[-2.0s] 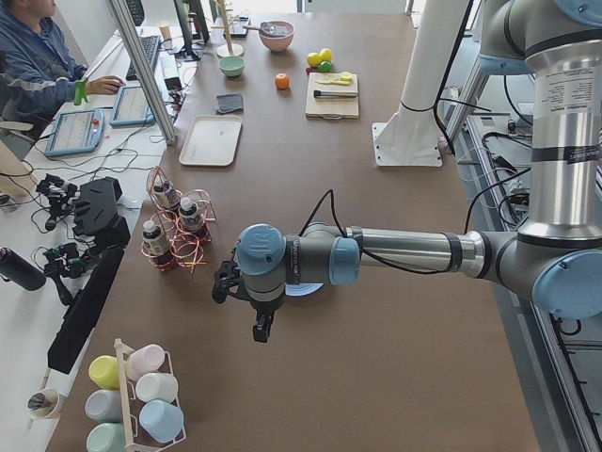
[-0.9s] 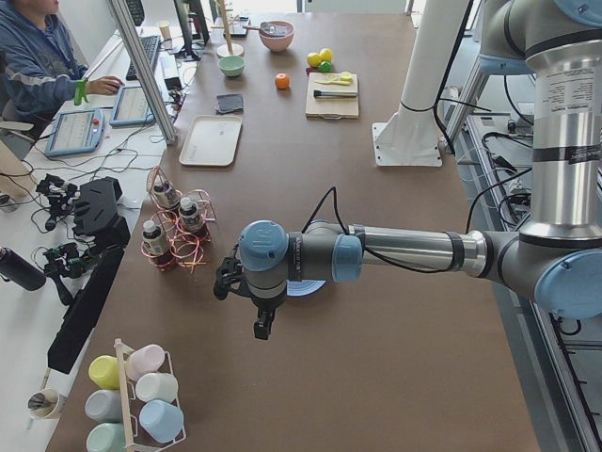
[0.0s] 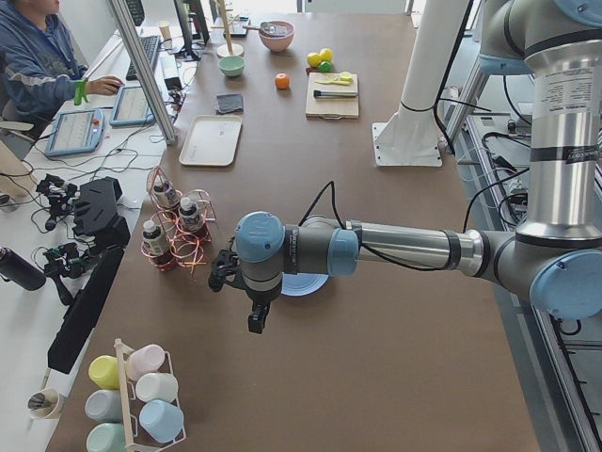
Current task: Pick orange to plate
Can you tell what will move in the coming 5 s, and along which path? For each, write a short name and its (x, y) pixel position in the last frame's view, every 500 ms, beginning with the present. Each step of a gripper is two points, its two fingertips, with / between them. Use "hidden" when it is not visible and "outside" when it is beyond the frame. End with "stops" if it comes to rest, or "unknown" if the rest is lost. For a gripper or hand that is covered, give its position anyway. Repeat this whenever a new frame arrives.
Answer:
blue plate: (296, 265) (296, 265) (296, 265) (296, 265) (296, 265) (296, 265) (296, 265) (296, 265) (296, 265) (292, 247) (285, 219)
robot's left gripper: (260, 325)/(271, 291) (261, 326)/(271, 292) (262, 327)/(272, 292) (263, 327)/(273, 293) (247, 318)/(262, 285) (250, 310)/(266, 279) (261, 313)/(273, 283) (275, 315)/(283, 289) (281, 313)/(288, 290) (285, 304)/(289, 290) (289, 287)/(289, 286)
robot's right gripper: (309, 6)/outside (309, 6)/outside (309, 6)/outside (309, 6)/outside (308, 6)/outside (299, 10)/(297, 3) (293, 27)/(293, 21) (292, 34)/(292, 27) stops

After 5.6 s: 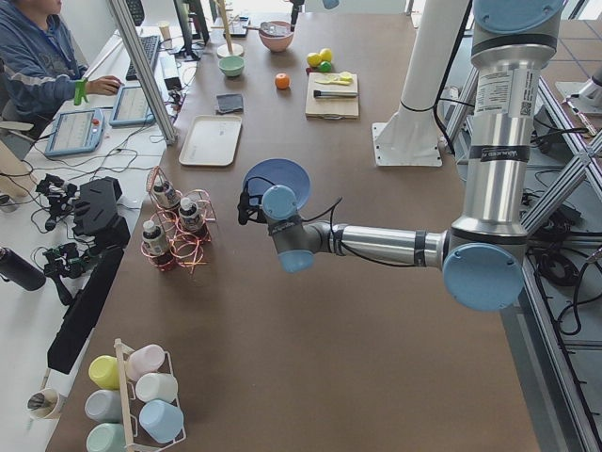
blue plate: (277, 186) (281, 155) (286, 134) (290, 136) stops
robot's left gripper: (273, 218)/(273, 217) (271, 175)/(271, 174) (286, 153)/(286, 152) (290, 154)/(290, 154) (284, 151)/(285, 139) (266, 162)/(271, 142) (234, 215)/(247, 190) (236, 303)/(249, 273) (246, 332)/(256, 299) stops
robot's right gripper: (292, 35)/(292, 28) (292, 35)/(292, 28) (292, 35)/(292, 29) (290, 37)/(291, 31) (286, 41)/(287, 35) (280, 54)/(281, 47) (274, 67)/(277, 58) (273, 79)/(276, 69) (277, 86)/(279, 76) (280, 89)/(282, 79) (278, 90)/(280, 82)

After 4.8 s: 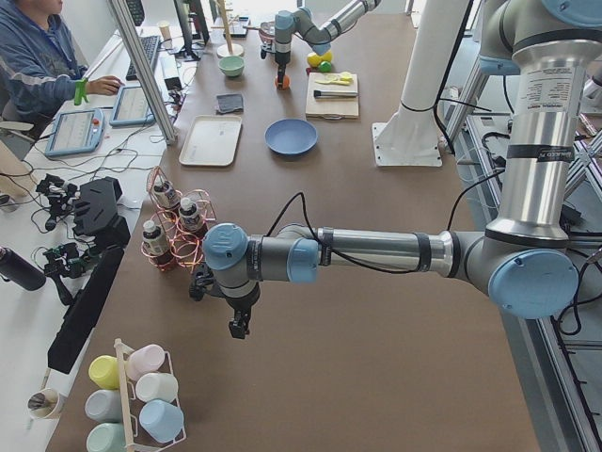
orange: (282, 81) (285, 95) (288, 109) (291, 122) (293, 129) (294, 136) stops
robot's left gripper: (245, 332)/(255, 299) (246, 332)/(256, 299) (246, 331)/(256, 298) (246, 331)/(256, 298) (246, 332)/(256, 299) (247, 333)/(256, 299) (254, 342)/(262, 308) (255, 340)/(263, 306) (256, 338)/(264, 304) stops
robot's right gripper: (280, 90)/(282, 80) (275, 91)/(278, 83) (276, 109)/(282, 100) (285, 132)/(293, 124) (289, 143)/(297, 134) (288, 143)/(296, 132) (271, 124)/(279, 112) (262, 76)/(266, 66) (276, 39)/(276, 29) (293, 16)/(291, 7) (299, 12)/(298, 3)

